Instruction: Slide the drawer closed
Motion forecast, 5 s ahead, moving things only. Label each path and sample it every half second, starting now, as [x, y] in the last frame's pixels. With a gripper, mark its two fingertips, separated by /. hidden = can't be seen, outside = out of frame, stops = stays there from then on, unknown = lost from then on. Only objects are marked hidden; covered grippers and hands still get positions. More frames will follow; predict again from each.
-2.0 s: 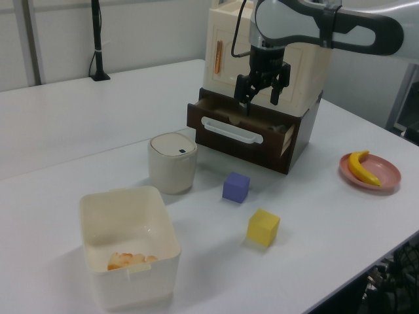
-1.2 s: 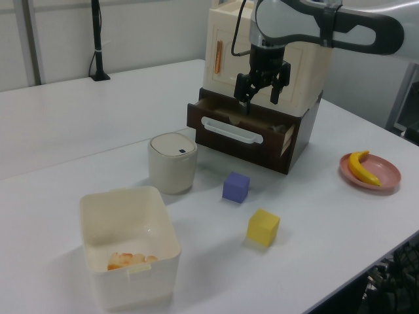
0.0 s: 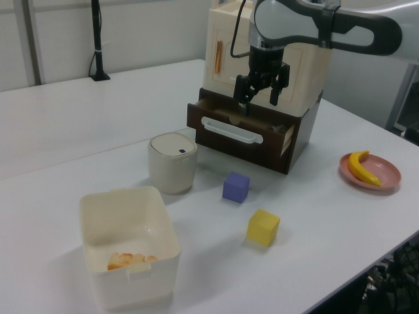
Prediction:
brown wooden drawer with white handle: [242, 124] [242, 124] [242, 124] [242, 124] [242, 124] [242, 124] [242, 124] [242, 124] [244, 122] [247, 120] [249, 118]
gripper: [273, 104]/[246, 114] [273, 104]/[246, 114] [272, 105]/[246, 114] [271, 106]/[247, 114] [264, 112]/[261, 113] [257, 117]/[256, 117] [243, 141]/[242, 141] [237, 146]/[236, 146] [248, 140]/[248, 139] [250, 139]/[249, 139] [251, 136]/[251, 136]

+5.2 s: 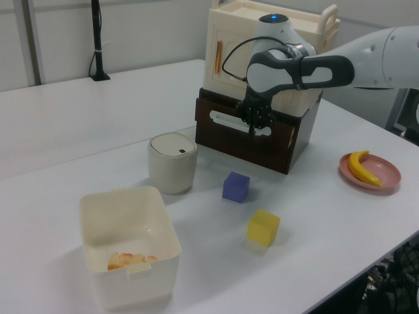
gripper: [252, 135]/[252, 135] [255, 134]/[254, 134] [256, 132]/[256, 132] [258, 132]/[258, 132] [263, 131]/[262, 131] [260, 133]/[260, 133] [233, 142]/[232, 141] [228, 147]/[227, 148] [240, 137]/[235, 140] [251, 127]/[238, 135] [259, 111]/[240, 126]

